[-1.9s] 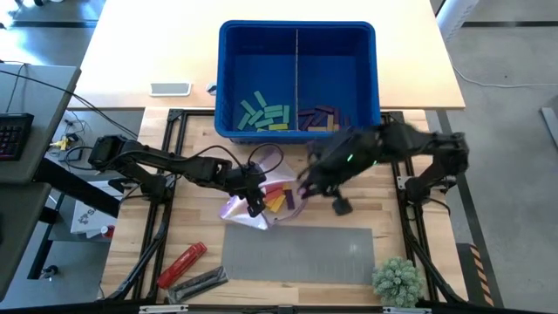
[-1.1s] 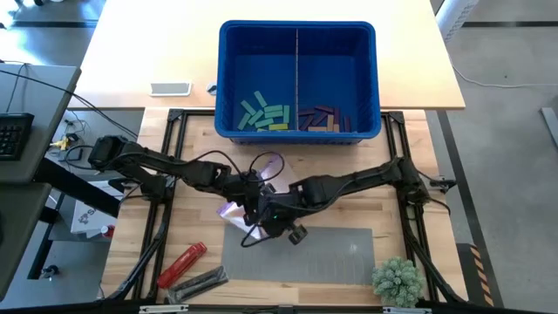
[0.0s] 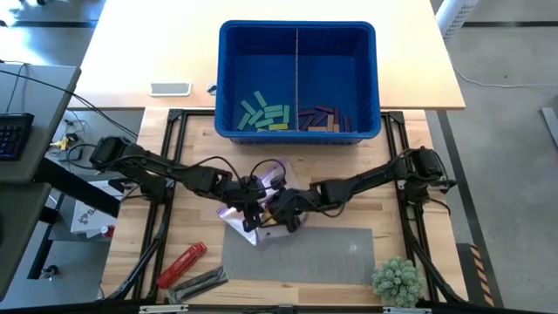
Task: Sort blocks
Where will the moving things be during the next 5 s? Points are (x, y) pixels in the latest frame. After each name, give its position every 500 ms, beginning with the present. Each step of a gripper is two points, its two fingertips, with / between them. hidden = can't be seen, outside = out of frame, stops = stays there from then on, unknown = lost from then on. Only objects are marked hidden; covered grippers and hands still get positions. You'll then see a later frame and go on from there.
purple block: (266, 219) (269, 220) (280, 222) (292, 226) (294, 227) (289, 223) (284, 222) (282, 223) stops
robot's right gripper: (267, 205)/(266, 202) (274, 207)/(272, 202) (280, 211)/(276, 199) (314, 225)/(308, 214) (311, 247)/(306, 238) (300, 221)/(300, 221) (297, 216)/(297, 216) (301, 217)/(301, 217) (286, 218)/(286, 218) (295, 211)/(295, 211) (312, 146)/(312, 144)

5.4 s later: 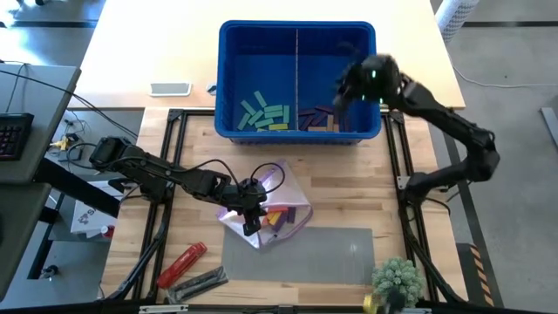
purple block: (324, 109) (324, 109) (324, 109) (324, 109) (324, 109) (323, 101) (323, 86) (308, 157) (293, 205) (287, 213) (286, 206)
robot's right gripper: (328, 88)/(332, 84) (324, 99)/(328, 95) (319, 113)/(324, 107) (318, 112)/(323, 106) (321, 112)/(325, 107) (324, 95)/(327, 91) (318, 90)/(320, 86) (314, 167)/(313, 161) (300, 228)/(297, 223) (283, 215)/(281, 210) (288, 204)/(282, 186)

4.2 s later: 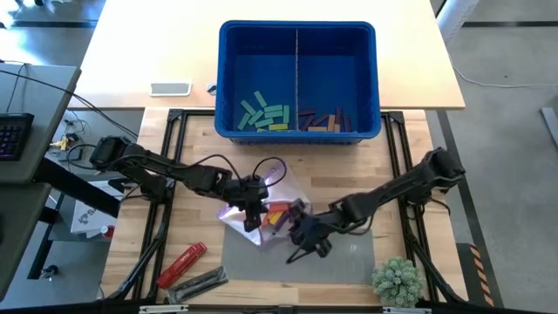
purple block: (280, 222) (282, 220) (284, 218) (286, 216) stops
purple block: (289, 217) (287, 210) (285, 203) (283, 197) (283, 197) (285, 190) stops
robot's right gripper: (294, 236)/(291, 231) (283, 195)/(280, 185) (290, 208)/(285, 188) (306, 149)/(313, 127) (310, 100)/(324, 92) (310, 100)/(323, 90) (311, 97)/(325, 91) (315, 86)/(330, 91) (319, 97)/(334, 101) (316, 102)/(331, 103) (316, 103)/(331, 102)

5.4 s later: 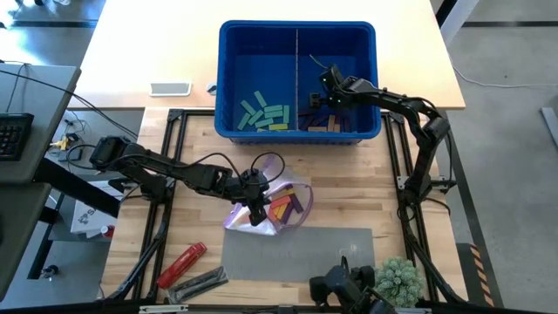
purple block: (320, 120) (320, 120) (320, 120) (320, 120) (320, 120) (319, 119) (315, 117) (314, 117) (314, 117) (313, 117) (320, 105)
robot's right gripper: (316, 103)/(331, 102) (315, 102)/(331, 103) (319, 97)/(334, 100) (325, 113)/(341, 116) (327, 115)/(342, 117) (327, 118)/(337, 118) (323, 113)/(330, 112) (319, 88)/(319, 88) (320, 112)/(327, 110) (320, 115)/(328, 113) (323, 108)/(325, 107)

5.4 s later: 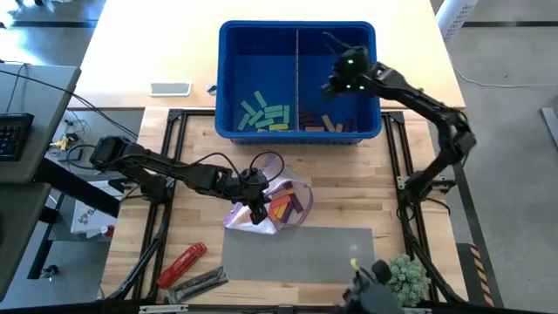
purple block: (325, 95) (324, 102) (316, 164) (308, 185) (301, 205) (298, 207) (298, 204) (295, 202) (286, 201) (280, 197) (290, 195)
robot's right gripper: (327, 84)/(329, 83) (317, 104)/(318, 102) (310, 167)/(310, 165) (302, 204)/(302, 202) (301, 219)/(301, 217) (292, 207)/(292, 205) (293, 205)/(294, 203) (293, 202)/(294, 200) (284, 212)/(284, 210) (280, 197)/(281, 188) (285, 216)/(283, 203)

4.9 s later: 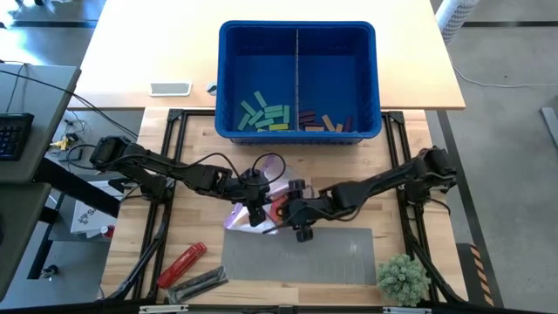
robot's right gripper: (283, 216)/(282, 203) (305, 193)/(307, 179) (325, 218)/(328, 207) (318, 213)/(321, 201) (309, 184)/(312, 171) (312, 201)/(315, 189) (308, 220)/(310, 208) (306, 221)/(308, 209) (305, 215)/(307, 203) (296, 210)/(300, 198) (295, 214)/(299, 203)

